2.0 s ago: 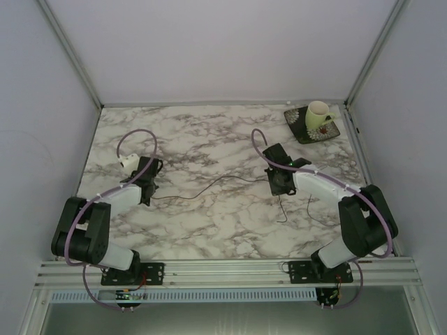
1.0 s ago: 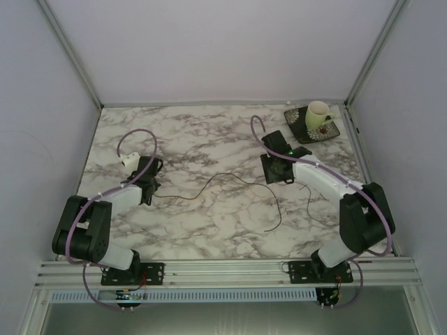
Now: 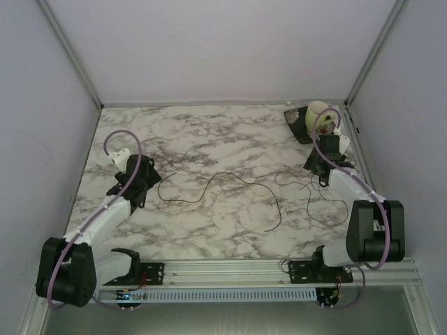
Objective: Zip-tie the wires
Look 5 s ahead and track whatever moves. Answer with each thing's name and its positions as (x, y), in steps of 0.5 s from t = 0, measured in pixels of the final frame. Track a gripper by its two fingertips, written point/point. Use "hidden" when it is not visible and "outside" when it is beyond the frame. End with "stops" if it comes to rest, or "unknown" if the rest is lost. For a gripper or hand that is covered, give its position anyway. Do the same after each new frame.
purple wire: (316, 197) (318, 195) (319, 193) (311, 191) (301, 189) (297, 190) (298, 190) (297, 190) (293, 190) (291, 188) (292, 194)
robot's left gripper: (139, 184)/(153, 174) (144, 144)/(160, 139) (175, 124)/(189, 123) (225, 133)/(236, 130) (250, 141)/(258, 133) (263, 149)/(270, 140) (260, 147)/(268, 136) (261, 151)/(270, 138) (266, 152)/(269, 147) (244, 136)/(245, 135) (235, 149)/(242, 140)
robot's right gripper: (312, 166)/(325, 172) (318, 165)/(319, 166) (319, 146)/(320, 146) (295, 151)/(295, 151) (275, 157)/(275, 157) (266, 159)/(267, 158) (275, 160)/(275, 160) (273, 160)/(273, 160) (261, 165)/(262, 165) (261, 172)/(261, 171) (262, 171)/(262, 171)

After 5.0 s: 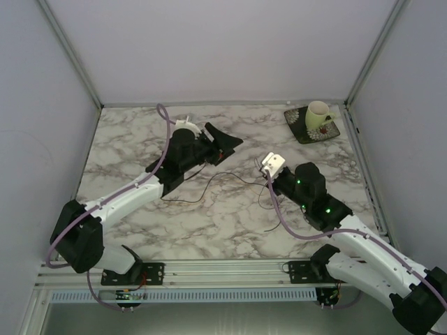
purple wire: (292, 194) (288, 194) (287, 193) (282, 189) (272, 186) (260, 190) (255, 197) (256, 204) stops
robot's left gripper: (235, 150)/(242, 141) (247, 164)/(253, 152) (250, 155)/(251, 154) (238, 146)/(238, 146) (208, 142)/(208, 142) (180, 158)/(180, 158) (168, 175)/(168, 175) (160, 183)/(161, 182) (159, 192)/(161, 190) (155, 193)/(171, 184) (169, 174)/(192, 172)
robot's right gripper: (261, 171)/(262, 171) (251, 171)/(252, 171) (249, 172)/(249, 171) (251, 174)/(251, 173) (240, 171)/(241, 171) (223, 175)/(223, 174) (216, 183)/(217, 182) (229, 182)/(233, 177) (240, 194)/(246, 189) (242, 191)/(251, 183) (243, 182)/(255, 174)

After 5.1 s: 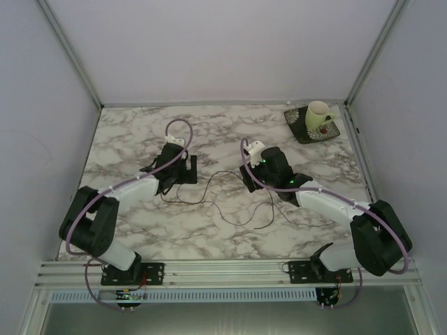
robot's left gripper: (174, 176)/(195, 176) (179, 178)/(196, 181) (185, 178)/(194, 181) (189, 179)/(189, 179) (168, 176)/(169, 176) (154, 181)/(154, 181) (157, 183)/(159, 183) (151, 172)/(164, 173) (146, 155)/(167, 155) (152, 141)/(175, 139) (161, 153)/(182, 154)
robot's right gripper: (244, 180)/(255, 172) (247, 176)/(259, 168) (247, 176)/(259, 168) (247, 178)/(259, 170) (248, 184)/(260, 176) (249, 186)/(261, 178) (250, 188)/(262, 180) (250, 187)/(263, 179) (266, 173)/(283, 168) (305, 170)/(324, 174) (314, 181)/(331, 185)

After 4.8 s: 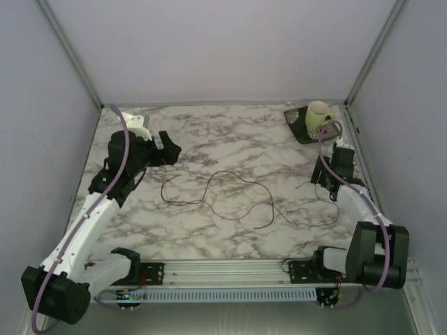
robot's left gripper: (158, 148)/(180, 148) (162, 155)/(182, 157) (161, 159)/(181, 159) (164, 159)/(184, 158) (162, 160)/(183, 159) (154, 180)/(176, 177) (154, 186)/(174, 183) (160, 184)/(169, 183) (161, 184)/(166, 183) (164, 183)/(164, 183) (164, 182)/(164, 182)
robot's right gripper: (316, 178)/(334, 182) (316, 181)/(333, 185) (325, 179)/(341, 185) (319, 180)/(333, 185) (307, 176)/(319, 179) (306, 175)/(313, 177) (309, 176)/(312, 176) (310, 176)/(312, 176) (311, 176)/(312, 176) (312, 177)/(313, 177) (323, 177)/(324, 178)

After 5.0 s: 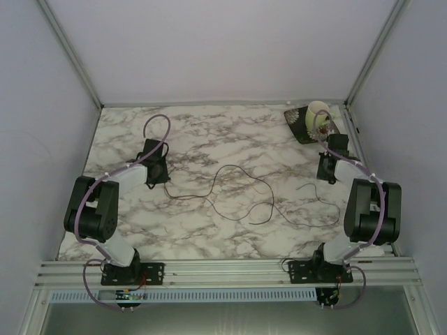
dark brown wire: (222, 186) (222, 186) (222, 186) (222, 186) (222, 186) (222, 186) (220, 185) (213, 183) (210, 182) stops
purple wire: (255, 206) (255, 206) (255, 206) (255, 206) (255, 206) (255, 206) (253, 205) (247, 202) stops
thin yellow wire: (261, 190) (261, 190) (261, 190) (261, 190) (261, 190) (261, 190) (259, 189) (250, 185) (246, 183) stops
robot's left gripper: (164, 182)/(164, 182) (164, 181)/(164, 181) (164, 181)/(164, 181) (164, 181)/(164, 181) (164, 181)/(164, 181) (164, 181)/(164, 181) (163, 182)/(164, 181) (145, 179)/(146, 179) stops
robot's right gripper: (323, 178)/(324, 178) (309, 170)/(315, 171) (296, 165)/(307, 166) (295, 171)/(304, 170) (300, 173)/(302, 173) (315, 162)/(316, 162) (317, 169)/(324, 169) (301, 169)/(312, 169) (287, 163)/(297, 161) (286, 169)/(296, 167) (285, 166)/(294, 163)

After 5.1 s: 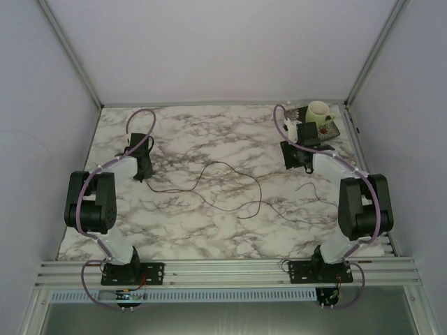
dark brown wire: (207, 181) (207, 181) (207, 181) (210, 179) (217, 175) (210, 176) stops
thin yellow wire: (243, 182) (243, 182) (243, 182) (240, 179) (232, 176) (223, 176) stops
white zip tie: (300, 172) (300, 172) (300, 172) (308, 168) (338, 164) (356, 161) (350, 153) (335, 144) (315, 142) (293, 149) (284, 152)
robot's left gripper: (145, 179)/(146, 179) (145, 179)/(146, 179) (145, 179)/(146, 179) (145, 179)/(146, 179) (145, 179)/(146, 179) (145, 179)/(146, 179) (144, 182)/(149, 181) (131, 173)/(154, 168) (150, 128)/(174, 130) (233, 130)/(248, 148) (274, 132)/(281, 150)
robot's right gripper: (285, 164)/(295, 161) (284, 170)/(290, 168) (285, 174)/(287, 173) (300, 165)/(301, 165) (354, 163)/(355, 163) (387, 164)/(388, 165) (365, 154)/(366, 154) (347, 140)/(348, 140) (325, 139)/(326, 139) (293, 144)/(293, 144) (283, 149)/(283, 149)

